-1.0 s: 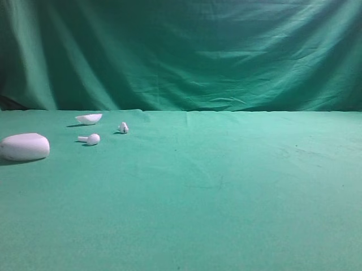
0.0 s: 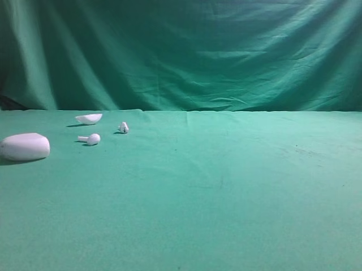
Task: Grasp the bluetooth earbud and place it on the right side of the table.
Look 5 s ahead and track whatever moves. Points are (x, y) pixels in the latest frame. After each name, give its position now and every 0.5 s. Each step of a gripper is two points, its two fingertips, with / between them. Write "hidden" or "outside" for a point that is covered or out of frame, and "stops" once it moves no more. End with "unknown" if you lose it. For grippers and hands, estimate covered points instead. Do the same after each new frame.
white bluetooth earbud: (123, 128) (123, 128) (123, 128) (123, 128) (123, 128) (123, 128) (123, 128) (131, 121) hidden hidden hidden
black robot gripper: outside outside outside (267, 23)/(280, 25) (147, 75)/(177, 77) (97, 120)/(135, 120) (107, 132)/(134, 132) (126, 125)/(136, 125) outside outside (361, 134)/(361, 134)

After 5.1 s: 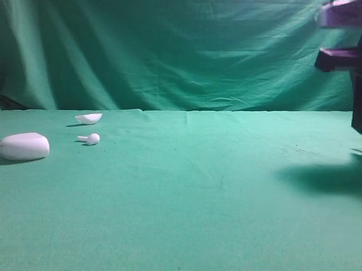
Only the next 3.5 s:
black robot gripper: (361, 134)/(361, 134) (344, 152)/(361, 151) outside outside outside outside outside outside

